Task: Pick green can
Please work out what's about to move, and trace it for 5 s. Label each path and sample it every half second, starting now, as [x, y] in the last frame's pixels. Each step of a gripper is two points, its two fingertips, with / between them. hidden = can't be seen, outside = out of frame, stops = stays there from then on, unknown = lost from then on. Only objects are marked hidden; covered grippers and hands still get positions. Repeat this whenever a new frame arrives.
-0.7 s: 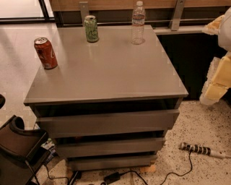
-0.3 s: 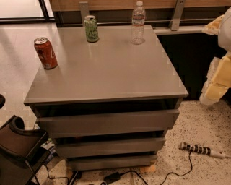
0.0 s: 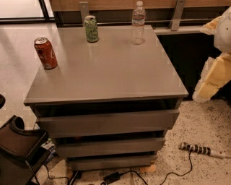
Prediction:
robot gripper: [197, 99]/[201, 30] [169, 101]/[185, 46] [150, 87]/[177, 41] [136, 64]/[172, 27] [132, 53]/[173, 18] [132, 48]/[175, 14] [119, 43]/[158, 12] [103, 39]/[136, 12] [95, 39]/[124, 14] [88, 39]/[116, 15] [85, 37]/[112, 16]

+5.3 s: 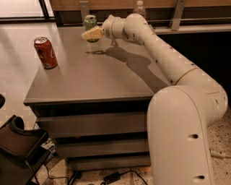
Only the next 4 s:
green can: [92, 29] [92, 29] [92, 29] [91, 29] [90, 29] [90, 29] [92, 25] [96, 19] [100, 13]
robot gripper: [83, 36]/[110, 16] [81, 37]/[107, 20] [83, 34]/[101, 22] [85, 31]/[94, 24] [85, 31]/[92, 25] [85, 31]/[91, 25] [87, 27]/[94, 20] [91, 21]/[98, 14] [94, 16]/[102, 7]

